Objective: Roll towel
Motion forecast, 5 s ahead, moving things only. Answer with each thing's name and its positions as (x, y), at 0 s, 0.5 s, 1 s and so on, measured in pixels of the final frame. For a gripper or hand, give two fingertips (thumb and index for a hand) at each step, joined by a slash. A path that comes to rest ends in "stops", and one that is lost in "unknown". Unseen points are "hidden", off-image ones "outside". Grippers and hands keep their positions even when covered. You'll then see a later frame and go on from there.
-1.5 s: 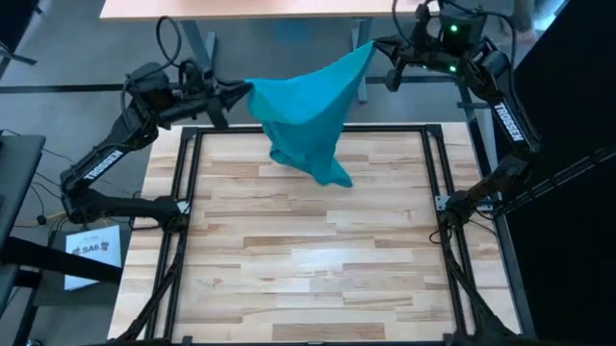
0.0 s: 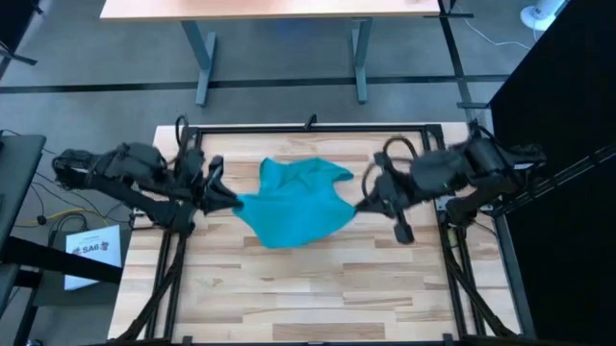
teal towel: (296, 203) (299, 242) (302, 280) (304, 319) (299, 287) (295, 256) (310, 291) (304, 290) (300, 264) (300, 252) (277, 209)
robot's left gripper: (244, 204)/(244, 204) (240, 270)/(240, 270) (236, 324)/(236, 324) outside (218, 316)/(218, 316) (193, 249)/(193, 249) (191, 296)/(191, 296) (163, 279)/(163, 279) (161, 247)/(161, 247) (231, 203)/(231, 203) (198, 127)/(198, 127)
robot's right gripper: (355, 210)/(355, 210) (372, 259)/(372, 259) (369, 308)/(369, 308) (389, 333)/(389, 333) (406, 289)/(406, 289) (416, 225)/(416, 225) (435, 271)/(435, 271) (459, 282)/(459, 282) (478, 236)/(478, 236) (402, 202)/(402, 202) (377, 139)/(377, 139)

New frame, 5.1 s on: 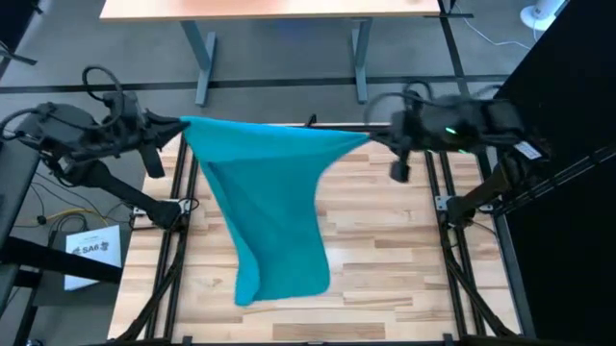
teal towel: (272, 200) (268, 206) (264, 211) (267, 217) (269, 223) (269, 223) (269, 223) (269, 225) (267, 233) (267, 237) (268, 237)
robot's left gripper: (192, 124)/(192, 124) (187, 134)/(187, 134) (188, 151)/(188, 151) (189, 158)/(194, 162) (247, 212)/(250, 220) (257, 249)/(261, 256) (247, 262)/(251, 269) (244, 268)/(248, 276) (221, 288)/(226, 295) (234, 268)/(238, 276) (240, 233)/(245, 240)
robot's right gripper: (369, 136)/(369, 136) (334, 123)/(334, 123) (322, 135)/(322, 135) (320, 134)/(321, 130) (323, 198)/(321, 191) (323, 227)/(320, 220) (306, 246)/(304, 239) (310, 255)/(308, 249) (321, 259)/(319, 252) (321, 265)/(319, 258) (289, 219)/(289, 212)

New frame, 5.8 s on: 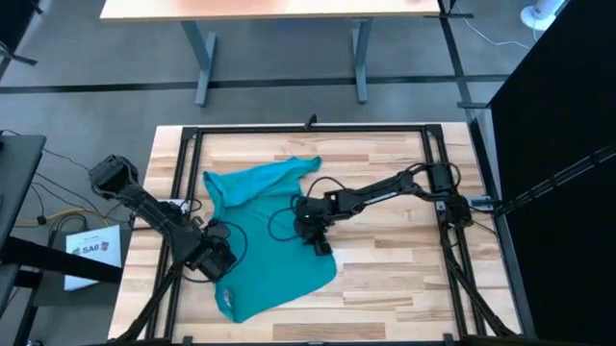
teal towel: (269, 237) (275, 237) (279, 237) (280, 237) (285, 236) (296, 236) (305, 238) (311, 240) (314, 248) stops
robot's left gripper: (218, 237)/(223, 243) (213, 252)/(219, 258) (238, 236)/(244, 242) (248, 241)/(253, 248) (247, 245)/(252, 252) (246, 246)/(251, 254) (259, 248)/(262, 255) (260, 244)/(263, 252) (259, 248)/(261, 256) (261, 249)/(263, 258) (275, 234)/(278, 243)
robot's right gripper: (307, 244)/(305, 238) (315, 253)/(313, 248) (297, 215)/(296, 210) (313, 219)/(312, 215) (324, 226)/(324, 222) (359, 234)/(358, 229) (347, 241)/(347, 236) (336, 279)/(335, 274) (352, 309)/(351, 304) (342, 288)/(342, 282) (325, 223)/(324, 217)

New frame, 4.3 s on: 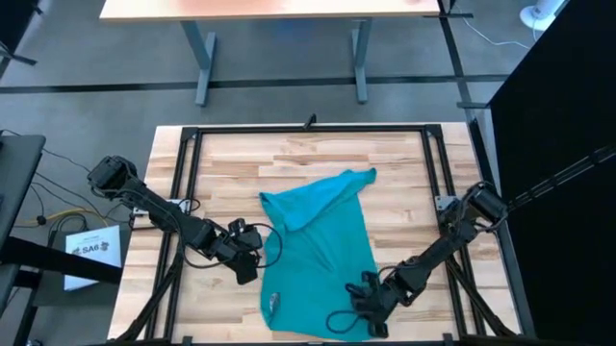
teal towel: (319, 258) (318, 253) (318, 251) (318, 251) (318, 251) (318, 250) (318, 247) (321, 240) stops
robot's left gripper: (259, 248)/(261, 257) (270, 245)/(272, 254) (277, 229)/(281, 237) (282, 236)/(285, 244) (282, 237)/(285, 245) (281, 240)/(284, 248) (280, 245)/(284, 253) (281, 245)/(284, 253) (284, 245)/(287, 254) (277, 244)/(279, 253) (277, 251)/(280, 259)
robot's right gripper: (358, 314)/(357, 308) (327, 239)/(327, 233) (317, 216)/(316, 211) (314, 217)/(312, 212) (312, 218)/(311, 213) (309, 210)/(309, 210) (301, 159)/(301, 159) (303, 133)/(305, 128) (316, 173)/(316, 162) (343, 225)/(340, 215) (350, 227)/(348, 217)

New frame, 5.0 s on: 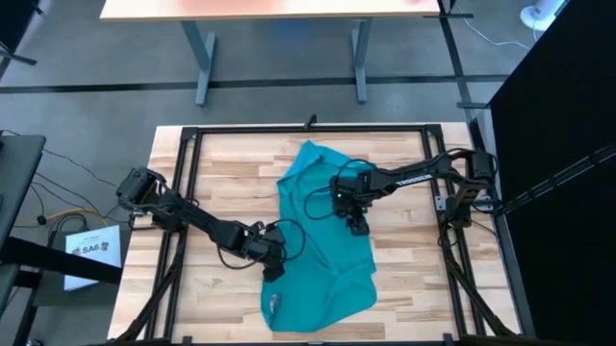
human hand on the right: outside outside outside outside (344, 344)/(346, 336) (342, 344)/(343, 339) (337, 344)/(333, 336) (337, 344)/(335, 333) outside outside outside
robot's left gripper: (277, 251)/(280, 259) (262, 274)/(266, 282) (265, 264)/(268, 272) (265, 249)/(269, 257) (250, 260)/(254, 268) (251, 259)/(255, 267) (251, 260)/(255, 267) (253, 260)/(257, 268) (280, 207)/(283, 215) (285, 168)/(286, 176) (284, 169)/(284, 177)
robot's right gripper: (350, 227)/(348, 217) (357, 227)/(355, 217) (351, 220)/(349, 209) (310, 176)/(311, 165) (317, 165)/(316, 155) (316, 163)/(315, 160) (296, 141)/(296, 141) (287, 135)/(287, 131) (339, 191)/(338, 187) (336, 229)/(334, 224) (333, 240)/(333, 234)

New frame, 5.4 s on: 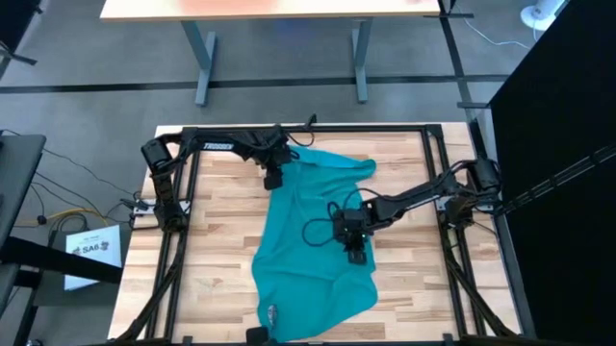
human hand on the right: outside outside outside outside outside outside outside outside outside (395, 338)/(390, 318) (389, 328)/(383, 306)
robot's left gripper: (279, 167)/(280, 174) (263, 162)/(265, 168) (255, 162)/(257, 168) (273, 168)/(274, 175) (275, 174)/(275, 181) (273, 167)/(274, 174) (272, 167)/(273, 174) (264, 171)/(265, 179) (263, 221)/(263, 229) (273, 240)/(275, 247) (272, 240)/(275, 246)
robot's right gripper: (344, 251)/(344, 245) (351, 262)/(351, 256) (352, 259)/(352, 253) (345, 266)/(345, 260) (351, 292)/(352, 286) (355, 304)/(356, 298) (366, 320)/(367, 314) (346, 294)/(345, 288) (337, 182)/(339, 176) (342, 140)/(344, 131) (348, 146)/(347, 137)

